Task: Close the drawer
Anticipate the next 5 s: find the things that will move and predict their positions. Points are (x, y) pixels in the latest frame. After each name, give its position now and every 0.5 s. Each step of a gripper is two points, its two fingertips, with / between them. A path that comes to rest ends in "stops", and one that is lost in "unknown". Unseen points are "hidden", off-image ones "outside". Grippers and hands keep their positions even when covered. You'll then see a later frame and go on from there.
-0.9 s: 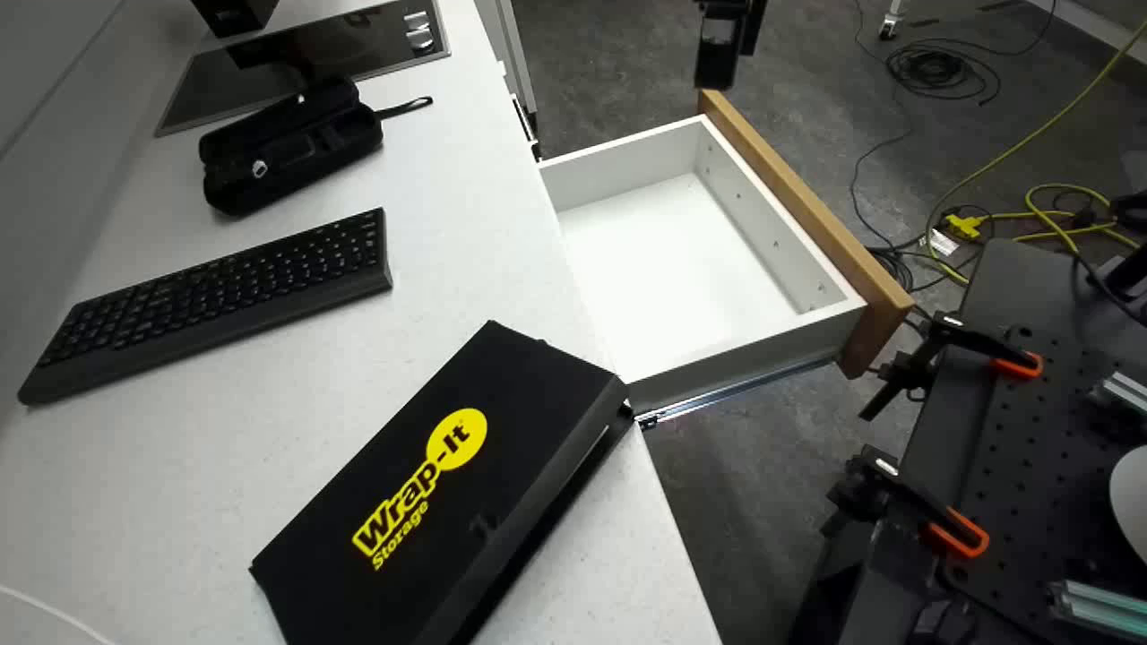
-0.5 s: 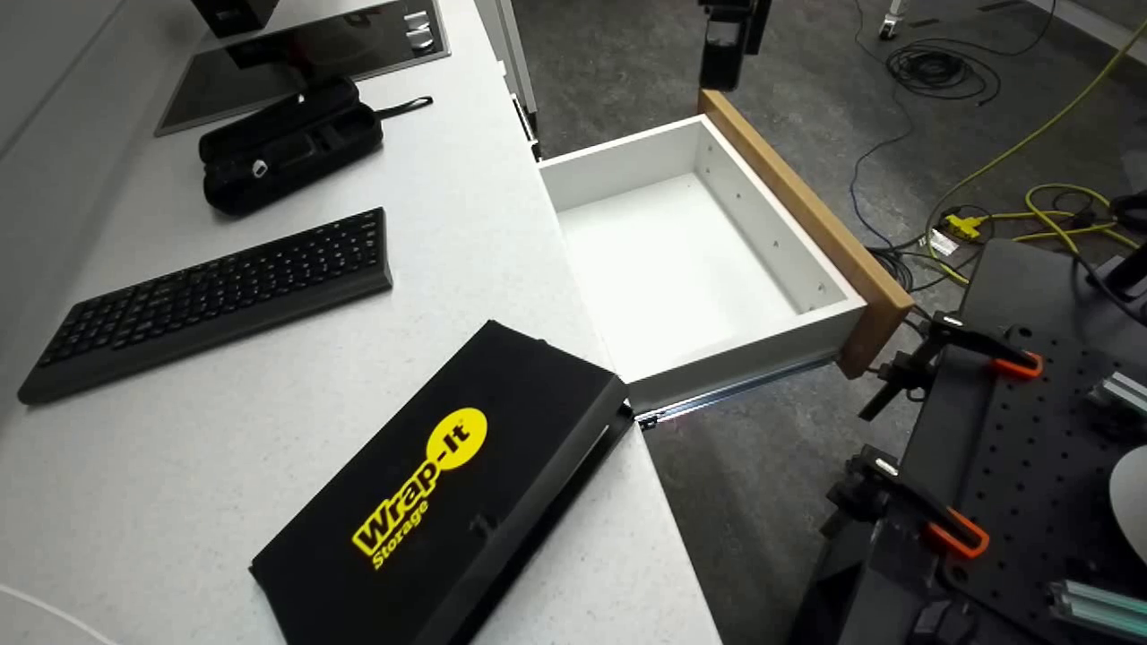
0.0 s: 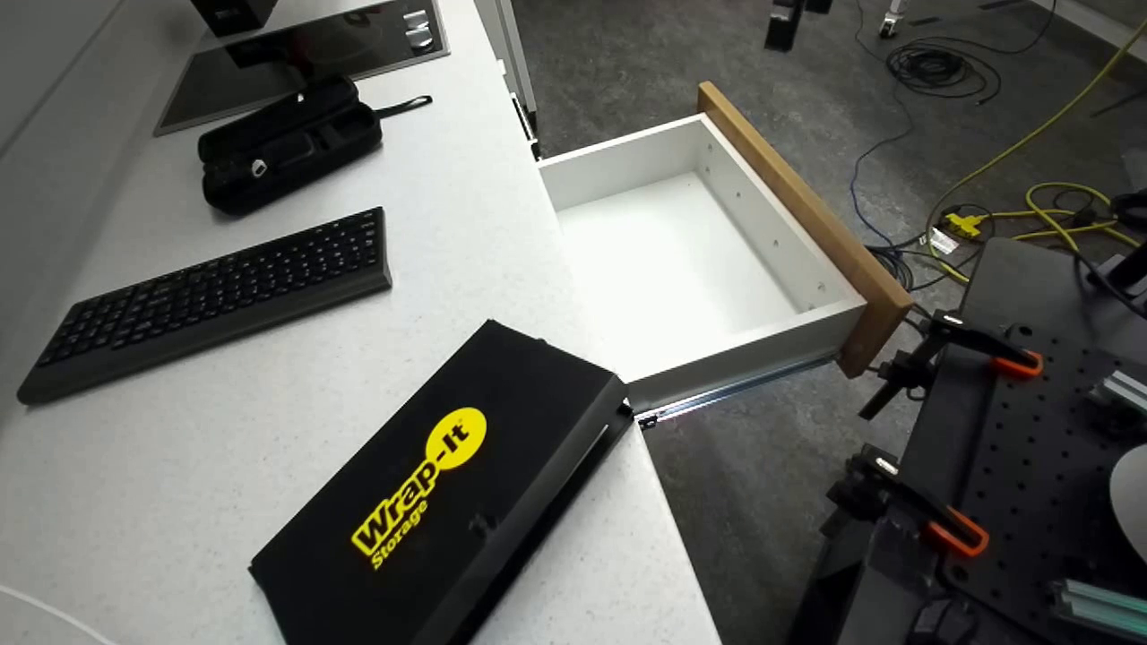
white drawer with wooden front: (699, 254) (699, 254) (699, 254) (699, 254) (699, 254) (665, 264) (610, 279) (543, 298) (537, 300) (519, 304) (462, 321)
black robot gripper: (778, 48)/(817, 13) (795, 82)/(841, 49) (797, 98)/(848, 65) (800, 115)/(856, 85) (776, 150)/(835, 127) (728, 169)/(785, 157) (685, 193)/(736, 183) (649, 221)/(692, 204) (651, 225)/(696, 204) (626, 233)/(669, 217) (582, 262)/(627, 242)

